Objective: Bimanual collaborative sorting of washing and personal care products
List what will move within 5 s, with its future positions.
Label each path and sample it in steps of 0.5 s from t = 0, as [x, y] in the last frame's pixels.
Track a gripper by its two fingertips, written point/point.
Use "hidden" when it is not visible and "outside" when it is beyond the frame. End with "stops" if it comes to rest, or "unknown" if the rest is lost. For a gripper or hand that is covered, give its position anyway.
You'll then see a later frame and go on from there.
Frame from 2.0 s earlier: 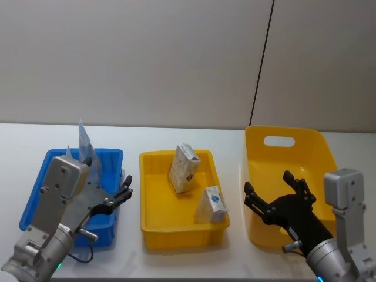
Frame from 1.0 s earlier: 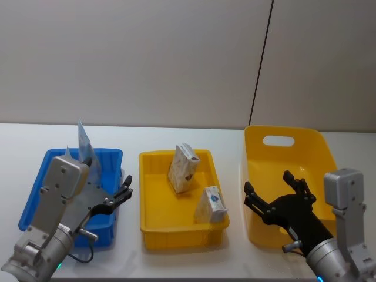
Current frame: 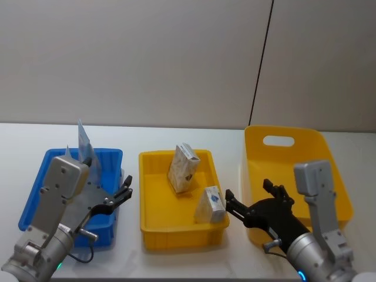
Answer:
small white patterned box with blue logo: [211, 206] [211, 206] [211, 206] [211, 206] [211, 206] [211, 206] [208, 205] [208, 200] [214, 184] [224, 164] [237, 149]
robot's right gripper: [226, 192]/[263, 181] [216, 203]/[252, 195] [204, 213]/[239, 205] [200, 212]/[235, 205] [195, 209]/[229, 202] [191, 209]/[222, 201] [197, 203]/[213, 200] [202, 198]/[214, 195] [199, 182]/[211, 179] [201, 153]/[213, 151] [242, 134]/[256, 132]

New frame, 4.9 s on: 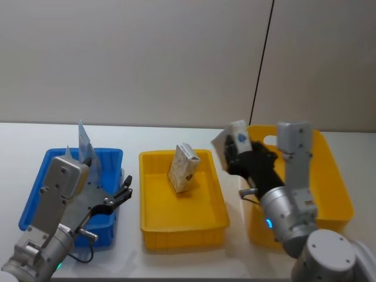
small white patterned box with blue logo: [232, 147] [256, 157] [280, 167] [304, 177] [296, 191] [288, 205] [280, 219] stops
robot's left gripper: [91, 160]/[129, 179] [91, 160]/[129, 179] [91, 160]/[129, 179] [91, 160]/[129, 179] [91, 160]/[129, 179] [91, 160]/[129, 179] [72, 161]/[111, 179] [47, 166]/[87, 179] [45, 173]/[84, 183] [50, 172]/[87, 180] [57, 170]/[88, 178]
robot's right gripper: [230, 137]/[243, 135] [282, 136]/[296, 135] [302, 155]/[316, 155] [298, 162]/[316, 162] [288, 162]/[323, 159] [283, 155]/[320, 151] [281, 153]/[318, 148] stops

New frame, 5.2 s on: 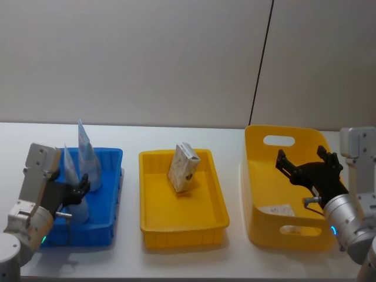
light blue tube with red logo: [75, 187] [70, 184] [64, 172] [57, 155] [76, 142] [114, 134] [149, 130] [166, 128] [171, 127] stops
robot's left gripper: [61, 171]/[85, 177] [67, 172]/[78, 174] [59, 160]/[68, 162] [52, 141]/[62, 145] [72, 127]/[82, 131] [116, 119]/[126, 124] [153, 117]/[162, 123] [168, 116]/[176, 122] [173, 115]/[181, 122] stops
robot's right gripper: [280, 152]/[318, 147] [280, 152]/[318, 147] [280, 152]/[318, 147] [280, 152]/[318, 147] [280, 152]/[318, 147] [280, 152]/[318, 147] [280, 152]/[318, 147] [276, 153]/[314, 147] [254, 158]/[290, 147] [224, 168]/[255, 149] [188, 177]/[215, 151]

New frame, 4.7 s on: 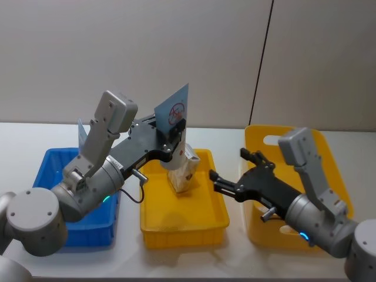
light blue tube with red logo: [173, 127] [173, 127] [173, 127] [173, 127] [173, 128] [177, 125] [181, 120] [207, 122] [242, 128] [276, 135] [291, 152]
robot's left gripper: [174, 115]/[183, 122] [174, 115]/[183, 121] [174, 115]/[183, 121] [174, 115]/[183, 121] [174, 115]/[183, 121] [169, 110]/[190, 125] [163, 106]/[195, 130] stops
robot's right gripper: [210, 172]/[240, 151] [176, 176]/[202, 149] [161, 170]/[187, 143] [151, 164]/[177, 136] [152, 152]/[169, 135] [156, 145]/[168, 134] [167, 135]/[175, 129] [197, 123]/[203, 120] [232, 123]/[239, 121] [269, 139]/[276, 138] [285, 157]/[298, 156]

